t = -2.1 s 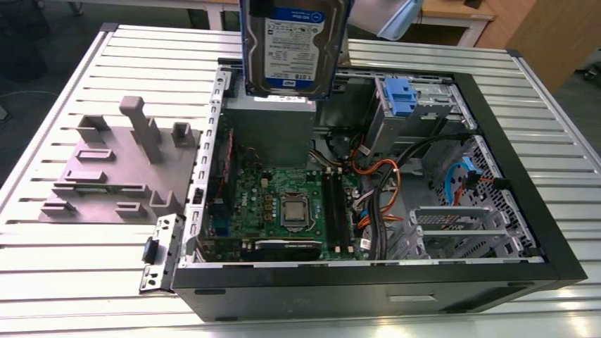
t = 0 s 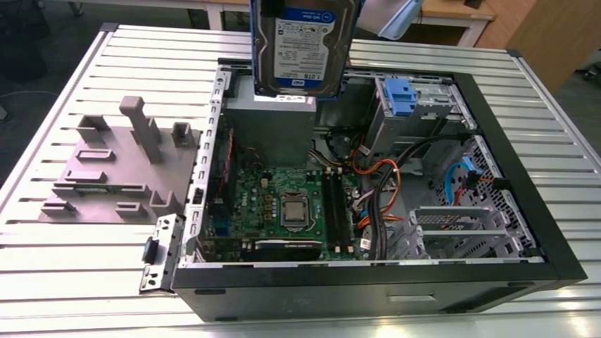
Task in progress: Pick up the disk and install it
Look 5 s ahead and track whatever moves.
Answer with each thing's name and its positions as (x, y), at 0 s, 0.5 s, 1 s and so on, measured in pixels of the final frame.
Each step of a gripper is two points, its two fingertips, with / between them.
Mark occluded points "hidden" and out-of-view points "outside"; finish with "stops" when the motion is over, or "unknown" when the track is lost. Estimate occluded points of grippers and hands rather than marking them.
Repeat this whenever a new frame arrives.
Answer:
hard disk in blue caddy: (302, 38) (302, 38) (303, 39) (304, 41) (312, 42) (324, 43) (332, 44) (339, 45) (347, 46) stops
gripper: outside/(271, 13) outside/(271, 13) outside/(271, 14) (273, 1)/(272, 16) (282, 2)/(281, 16) (295, 3)/(294, 17) (307, 4)/(307, 19) (318, 6)/(319, 20) stops

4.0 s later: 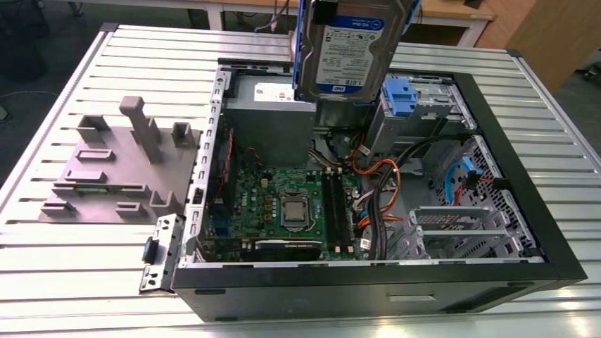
hard disk in blue caddy: (347, 46) (347, 48) (348, 49) (348, 51) (349, 52) (349, 53) (349, 54) (349, 54) (349, 55) (350, 58) (352, 62)
gripper: (320, 6)/(321, 20) (320, 6)/(321, 21) (320, 7)/(321, 22) (320, 10)/(321, 25) (321, 13)/(322, 29) (321, 14)/(322, 29) (321, 14)/(322, 29) (321, 14)/(322, 29) (321, 14)/(322, 29) (321, 17)/(322, 33) (322, 22)/(323, 38)

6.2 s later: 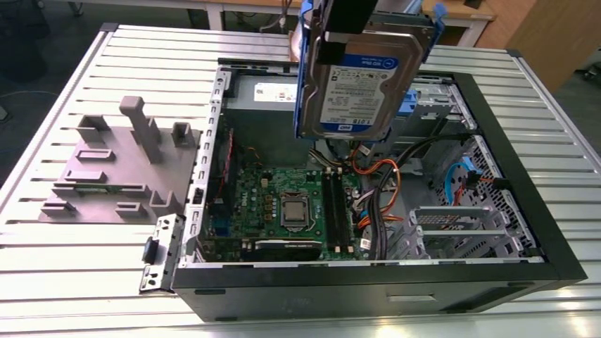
hard disk in blue caddy: (356, 82) (358, 87) (358, 87) (358, 88) (358, 88) (364, 92) (372, 96) (383, 100) (390, 106) (393, 112) (393, 115)
gripper: (324, 41)/(326, 59) (325, 45)/(326, 64) (325, 46)/(326, 65) (325, 46)/(326, 65) (325, 47)/(327, 66) (326, 51)/(327, 70) (337, 55)/(340, 74) (353, 58)/(356, 77) (358, 65)/(361, 84) (360, 73)/(364, 93) (360, 74)/(364, 95)

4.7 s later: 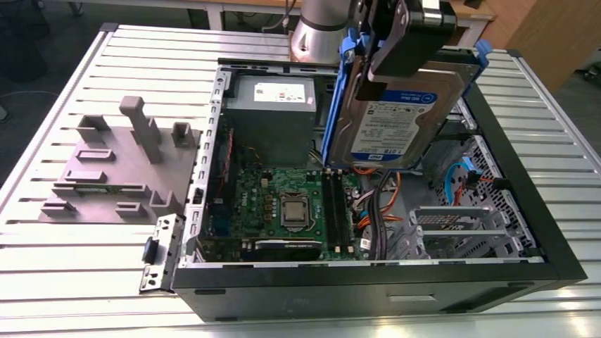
hard disk in blue caddy: (393, 115) (393, 115) (393, 116) (395, 121) (398, 129) (403, 136) (411, 138) (419, 141) (425, 147) (431, 152) (438, 158)
gripper: (360, 73)/(364, 94) (360, 74)/(364, 95) (360, 74)/(364, 95) (361, 77)/(365, 98) (363, 86)/(367, 108) (369, 94)/(373, 116) (379, 96)/(383, 119) (386, 97)/(391, 120) (392, 103)/(397, 126) (399, 111)/(406, 134) (405, 119)/(412, 143)

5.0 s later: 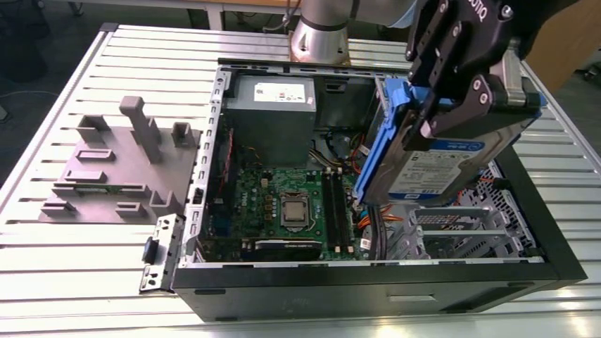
hard disk in blue caddy: (438, 158) (445, 160) (452, 163) (454, 163) (454, 164) (456, 167) (460, 168) (465, 170) (470, 171) (475, 173) (478, 175)
gripper: (405, 119)/(412, 143) (413, 123)/(420, 147) (420, 124)/(428, 148) (421, 125)/(429, 149) (421, 125)/(428, 149) (423, 127)/(430, 151) (429, 130)/(437, 155) (437, 131)/(446, 156) (441, 133)/(450, 158) (446, 135)/(454, 160) (449, 138)/(458, 163)

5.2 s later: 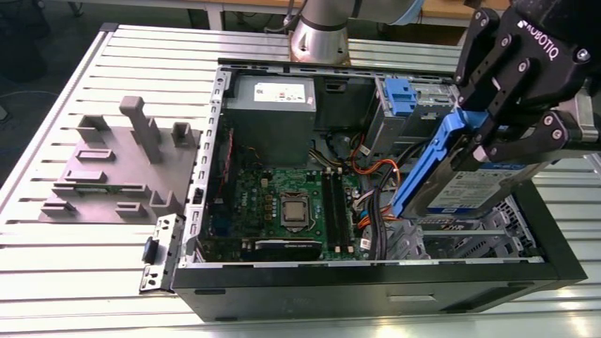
hard disk in blue caddy: (480, 176) (483, 177) (487, 178) (492, 179) (497, 180) (501, 180) (503, 181) (504, 183) stops
gripper: (450, 139)/(459, 163) (454, 140)/(463, 165) (458, 142)/(468, 166) (463, 142)/(473, 167) (468, 143)/(479, 167) (474, 144)/(484, 168) (477, 146)/(487, 170) (478, 148)/(488, 171) (477, 150)/(488, 174) stops

